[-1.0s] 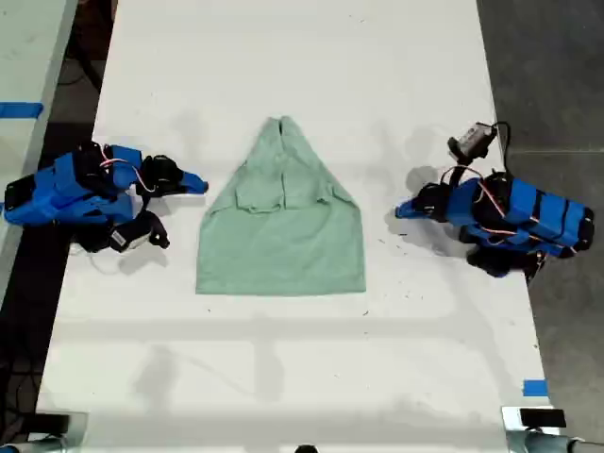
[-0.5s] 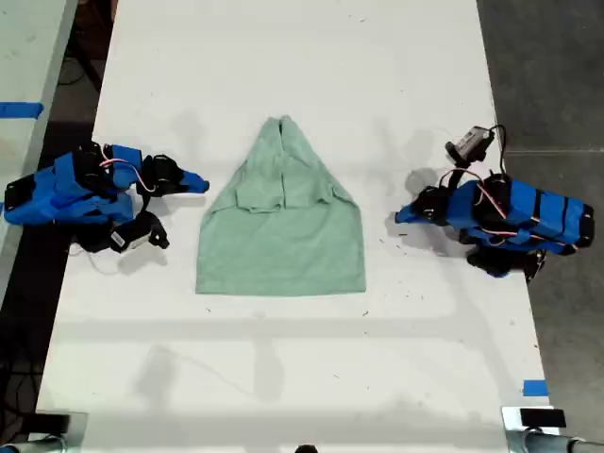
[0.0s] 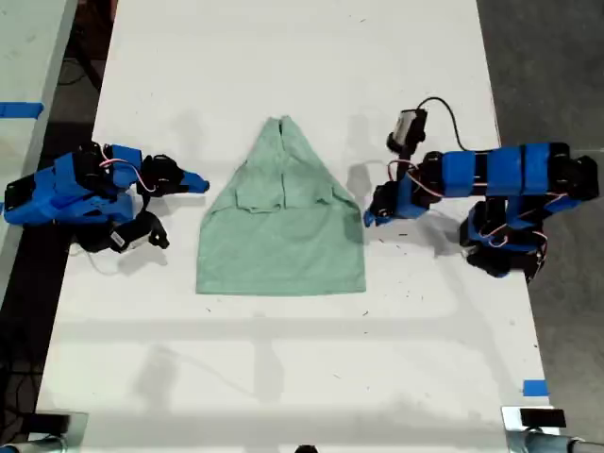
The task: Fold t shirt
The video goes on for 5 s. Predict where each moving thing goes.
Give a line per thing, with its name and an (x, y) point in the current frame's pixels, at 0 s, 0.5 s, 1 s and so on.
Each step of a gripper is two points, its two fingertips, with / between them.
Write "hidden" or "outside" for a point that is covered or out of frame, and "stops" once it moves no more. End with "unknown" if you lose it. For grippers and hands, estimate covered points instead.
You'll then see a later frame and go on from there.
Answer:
robot's right gripper: (373, 217)/(378, 218) (366, 227)/(375, 228) (366, 229)/(367, 229) (351, 220)/(351, 220) (309, 219)/(309, 219) (288, 230)/(290, 230) (305, 206)/(308, 206) (375, 208)/(377, 208) (392, 219)/(394, 220) stops

